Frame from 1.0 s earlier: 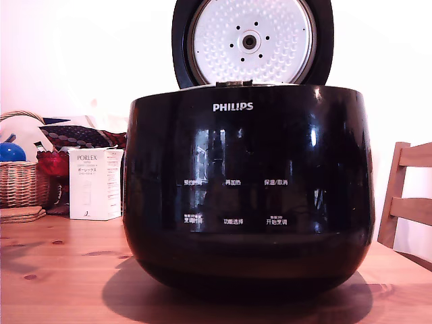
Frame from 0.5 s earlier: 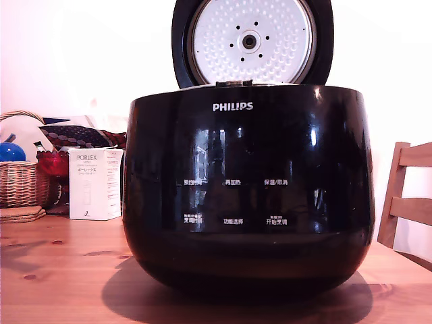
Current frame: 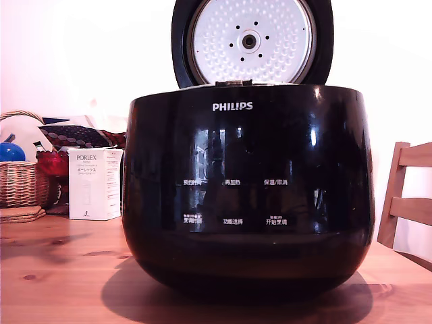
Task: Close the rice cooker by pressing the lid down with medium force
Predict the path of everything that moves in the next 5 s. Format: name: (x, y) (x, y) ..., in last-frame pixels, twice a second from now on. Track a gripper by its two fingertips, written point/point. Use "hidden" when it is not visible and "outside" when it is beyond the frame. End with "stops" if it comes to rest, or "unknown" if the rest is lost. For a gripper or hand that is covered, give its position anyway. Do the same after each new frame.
black robot gripper: outside (217, 9)/(216, 4) (219, 12)/(217, 5) (223, 17)/(221, 10) (226, 20)/(224, 13) (227, 18)/(225, 11) (228, 16)/(226, 10) (227, 14)/(225, 8) (226, 11)/(224, 5) (223, 13)/(221, 8) (204, 16)/(205, 9)

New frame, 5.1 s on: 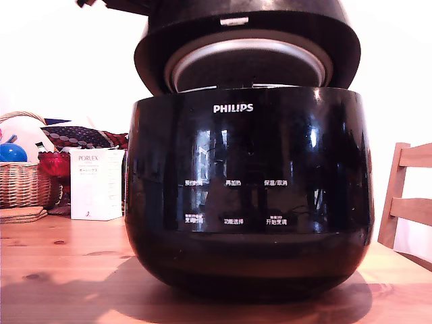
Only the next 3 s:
black rice cooker lid: (247, 38) (247, 49) (248, 58) (248, 62) stops
black robot gripper: (199, 16)/(201, 9) (197, 27)/(203, 21) (195, 37)/(203, 31) (190, 40)/(199, 36) (184, 40)/(193, 36) (163, 29)/(171, 26) (146, 21)/(154, 18)

